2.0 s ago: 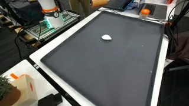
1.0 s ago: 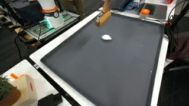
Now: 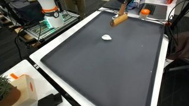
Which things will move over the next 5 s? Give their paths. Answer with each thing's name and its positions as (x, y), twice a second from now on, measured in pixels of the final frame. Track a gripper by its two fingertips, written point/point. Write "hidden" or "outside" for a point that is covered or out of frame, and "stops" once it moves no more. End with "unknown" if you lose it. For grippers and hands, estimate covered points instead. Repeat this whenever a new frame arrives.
wooden dough roller: (120, 17) (117, 14) (117, 17) (118, 19) (119, 18) (120, 19) (119, 21) (118, 24) (116, 25) (115, 27) (116, 28)
gripper: outside outside outside (125, 1)/(130, 1) (129, 0)/outside outside (128, 6)/(133, 5) (127, 9)/(131, 7) (127, 12)/(131, 10) (123, 14)/(127, 12) (125, 13)/(129, 12)

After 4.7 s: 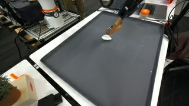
wooden dough roller: (115, 27) (117, 29) (119, 31) (120, 33) (121, 32) (123, 27) (125, 23) (130, 14) (128, 16) (130, 15) (132, 13)
gripper: (123, 14)/(128, 12) (126, 14)/(130, 12) (128, 18)/(132, 16) (129, 21)/(132, 19) (129, 21)/(132, 19) (131, 17)/(135, 15) (133, 7)/(139, 5) outside outside outside outside

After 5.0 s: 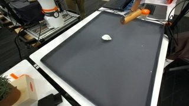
wooden dough roller: (132, 13) (127, 16) (121, 19) (118, 21) (114, 23) (110, 23) (107, 22) (108, 23) (110, 23) (111, 25) (110, 25)
gripper: outside outside (126, 1)/outside (125, 10)/(132, 8) (118, 10)/(124, 8) (109, 7)/(115, 6) (104, 5)/(111, 4) (106, 6)/(112, 5) (109, 7)/(115, 5) (107, 9)/(113, 7) (107, 9)/(113, 7)

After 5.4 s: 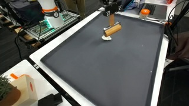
wooden dough roller: (112, 26) (106, 29) (105, 27) (104, 28) (105, 27) (102, 28) (101, 27) (105, 27) (109, 25) (109, 26) (107, 28)
gripper: (108, 12)/(114, 9) (101, 15)/(107, 12) (99, 12)/(105, 9) (98, 13)/(103, 11) (97, 14)/(102, 10) (93, 16)/(97, 12) (92, 17)/(96, 12) (95, 15)/(98, 11) (100, 13)/(102, 9) (99, 16)/(101, 11) (97, 19)/(99, 14)

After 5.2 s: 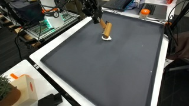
wooden dough roller: (106, 28) (108, 28) (107, 28) (108, 27) (108, 27) (108, 26) (109, 25) (108, 22) (106, 18) (103, 14) (101, 16)
gripper: (97, 19)/(99, 14) (98, 19)/(100, 14) (97, 19)/(98, 14) (97, 19)/(98, 15) (96, 20)/(96, 16) (95, 20)/(96, 16) (97, 19)/(97, 15) (103, 9)/(105, 6) (96, 17)/(100, 16) (94, 8)/(99, 6) (94, 1)/outside

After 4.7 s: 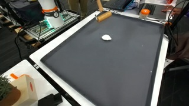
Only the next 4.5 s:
wooden dough roller: (102, 13) (101, 17) (96, 15) (88, 9) (98, 4) hidden hidden hidden (94, 9) (82, 17)
gripper: outside (94, 2)/(99, 0) (87, 12)/(91, 10) outside outside outside outside outside outside outside

